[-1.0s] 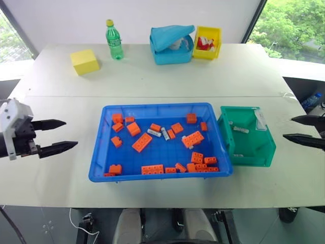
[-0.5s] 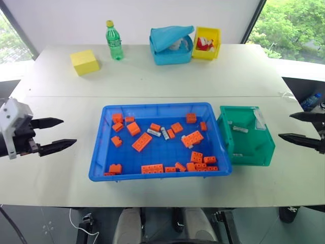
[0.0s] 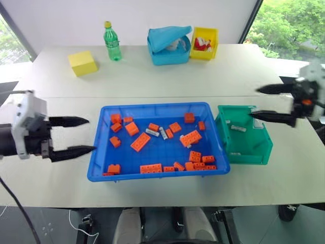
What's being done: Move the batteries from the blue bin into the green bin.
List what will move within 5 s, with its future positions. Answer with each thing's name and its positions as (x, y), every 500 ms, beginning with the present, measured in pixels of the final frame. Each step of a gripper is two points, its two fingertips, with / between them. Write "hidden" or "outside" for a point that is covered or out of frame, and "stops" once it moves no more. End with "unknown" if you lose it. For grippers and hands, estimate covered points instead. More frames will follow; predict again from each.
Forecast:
grey battery: (153, 132) (153, 132) (153, 132) (161, 122) (169, 111) (229, 114) (242, 135) hidden hidden (247, 140) (247, 140)
grey battery: (165, 133) (165, 133) (165, 133) (166, 132) (167, 131) (168, 131) (168, 131) (168, 131) (168, 131) (190, 106) (243, 131)
flat orange toy brick: (142, 142) (142, 142) (142, 142) (136, 148) (131, 154) (129, 157) stops
left gripper: (89, 121)/(96, 147) (110, 138)/(112, 167) (109, 136)/(112, 164) (112, 134)/(115, 162) (115, 132)/(118, 159) (121, 128)/(122, 156) (128, 123)/(129, 150) (129, 124)/(132, 150) (127, 124)/(129, 151) (131, 118)/(134, 145) (140, 117)/(140, 143)
right gripper: (255, 90)/(248, 114) (165, 127)/(162, 139) (160, 127)/(157, 139) (167, 118)/(165, 128) (175, 110)/(173, 116) (236, 109)/(233, 117) (228, 118)/(225, 133) (168, 117)/(170, 138) (165, 124)/(167, 142) (188, 98)/(186, 113) (249, 114)/(239, 131)

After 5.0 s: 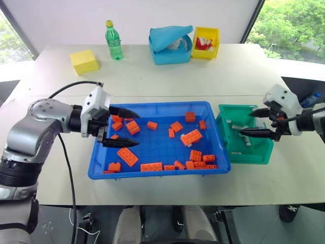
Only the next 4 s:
grey battery: (243, 131) (236, 147) (236, 147) (236, 147) (236, 147) (236, 147) (236, 147) (236, 147) (239, 149)
grey battery: (186, 141) (186, 141) (186, 141) (186, 141) (186, 141) (186, 141) (186, 141) (186, 141) (200, 111)
long orange toy brick: (192, 138) (192, 138) (190, 137) (173, 131) (146, 140) (136, 143) (136, 143) (136, 143) (139, 142)
right gripper: (249, 114)/(239, 131) (202, 111)/(208, 136) (185, 122)/(195, 141) (177, 124)/(183, 135) (176, 130)/(186, 145) (175, 132)/(186, 150) (177, 131)/(188, 149) (178, 129)/(189, 147) (198, 102)/(199, 119)

